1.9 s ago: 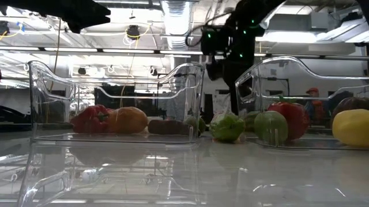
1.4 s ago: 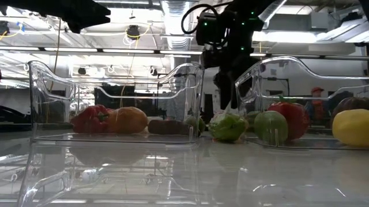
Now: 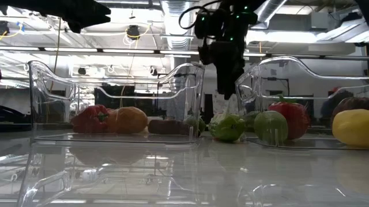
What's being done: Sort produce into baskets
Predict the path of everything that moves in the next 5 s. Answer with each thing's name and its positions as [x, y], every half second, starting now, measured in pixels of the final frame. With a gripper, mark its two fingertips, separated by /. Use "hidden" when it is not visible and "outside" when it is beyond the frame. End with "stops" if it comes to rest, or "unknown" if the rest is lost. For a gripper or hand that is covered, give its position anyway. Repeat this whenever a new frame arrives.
yellow fruit: [234, 125] [241, 125] [248, 125] [253, 125] [254, 125] [255, 125] [256, 125] [258, 126] [261, 126] [259, 124] [253, 89]
robot's right gripper: [219, 94]/[225, 100] [227, 113]/[234, 116] [226, 123]/[234, 124] [237, 130]/[242, 131] [239, 126]/[242, 127] [235, 96]/[238, 100] [247, 109]/[249, 114] [255, 118]/[255, 120] [257, 125]/[255, 126] [253, 123]/[253, 124] [248, 82]/[249, 85]

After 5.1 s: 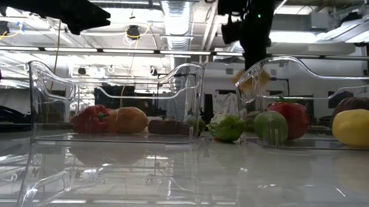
yellow fruit: [251, 81] [257, 65] [278, 82] [305, 108] [321, 125] stops
large ribbed orange tomato: [107, 120] [107, 120] [107, 120] [107, 120] [107, 120] [107, 120] [107, 120] [106, 120] [104, 120] [104, 114] [144, 63]
robot's left gripper: [110, 23]/[111, 17] [110, 23]/[111, 17] [110, 24]/[111, 18] [110, 25]/[111, 19] [122, 23]/[124, 18] [137, 54]/[139, 51] [118, 88]/[121, 86] [118, 94]/[124, 93] [108, 123]/[116, 124] [113, 115]/[119, 116] [156, 70]/[161, 58]
robot's right gripper: [246, 76]/[247, 80] [253, 60]/[253, 70] [279, 81]/[277, 86] [313, 83]/[305, 84] [287, 69]/[284, 63] [257, 68]/[267, 65] [244, 67]/[254, 59] [235, 64]/[245, 59] stops

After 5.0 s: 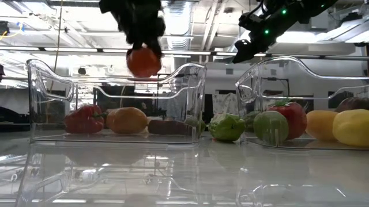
large ribbed orange tomato: [144, 63] [137, 49] [152, 96] [159, 120] [159, 120] [159, 120] [161, 120] [163, 120] [164, 120] [165, 120] [167, 120]
red bell pepper: [84, 120] [84, 120] [84, 120] [84, 120] [84, 120] [84, 120] [84, 120] [84, 120] [84, 120] [87, 120] [95, 120]
clear plastic bin: [116, 105] [116, 105] [116, 105] [116, 105] [116, 105] [116, 105] [118, 105] [121, 105] [122, 105] [123, 105] [126, 105]
robot's left gripper: [156, 70]/[161, 58] [155, 58]/[159, 45] [140, 65]/[144, 54] [89, 72]/[98, 69] [87, 94]/[99, 90] [74, 90]/[81, 88] [74, 97]/[63, 96] [69, 115]/[55, 119] [78, 105]/[66, 108] [84, 106]/[73, 108] [102, 105]/[94, 109]

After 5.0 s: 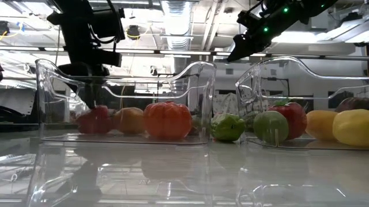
large ribbed orange tomato: [167, 120] [167, 120] [167, 120] [167, 120] [168, 120] [168, 120] [168, 120] [168, 120] [182, 121] stops
red bell pepper: [95, 120] [107, 121] [107, 121] [107, 120] [111, 118] [130, 81] [135, 51] [136, 38] [118, 116] [103, 117] [100, 117]
robot's left gripper: [102, 105]/[94, 109] [107, 97]/[106, 106] [109, 98]/[111, 100] [110, 111]/[108, 114] [113, 117]/[108, 121] [131, 76]/[129, 78] [143, 50]/[138, 34] [139, 43]/[133, 31] [140, 46]/[136, 34] [142, 63]/[149, 58] [132, 98]/[143, 94]

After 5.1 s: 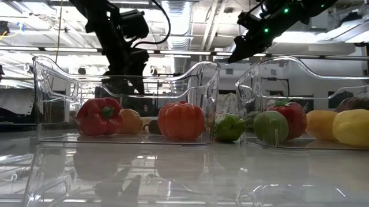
white garlic bulb: [148, 124] [148, 124] [148, 124] [148, 123] [148, 123] [148, 111] [152, 74] [154, 69] [153, 92] [152, 114] [151, 124]
robot's left gripper: [132, 98]/[143, 94] [147, 115]/[157, 111] [144, 119]/[153, 118] [141, 127]/[149, 127] [143, 127]/[149, 128] [143, 123]/[146, 123] [166, 65]/[167, 59] [155, 68]/[152, 63] [161, 88]/[162, 87] [173, 116]/[175, 115] [176, 128]/[176, 131]

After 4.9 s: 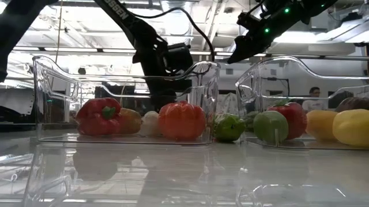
small tomato with green leaves: hidden hidden [176, 72] [133, 106] [113, 128] [122, 129] stops
small green fruit: hidden hidden hidden hidden hidden hidden hidden hidden [198, 98] [222, 109] [246, 120]
robot's left gripper: [174, 130]/[174, 131] [176, 129]/[176, 130] [178, 75]/[179, 73] [170, 61]/[167, 58] [175, 84]/[177, 85] [193, 116]/[196, 113] [199, 124]/[199, 119] [193, 128]/[193, 126] [203, 104]/[203, 102] [251, 54]/[253, 46] [252, 69]/[260, 61]
robot's right gripper: [228, 62]/[236, 59] [228, 62]/[236, 59] [228, 62]/[236, 59] [228, 62]/[236, 59] [227, 63]/[235, 61] [228, 64]/[236, 62] [228, 64]/[235, 62] [228, 64]/[235, 62] [234, 62]/[241, 59] [252, 38]/[260, 40] [251, 40]/[260, 42]

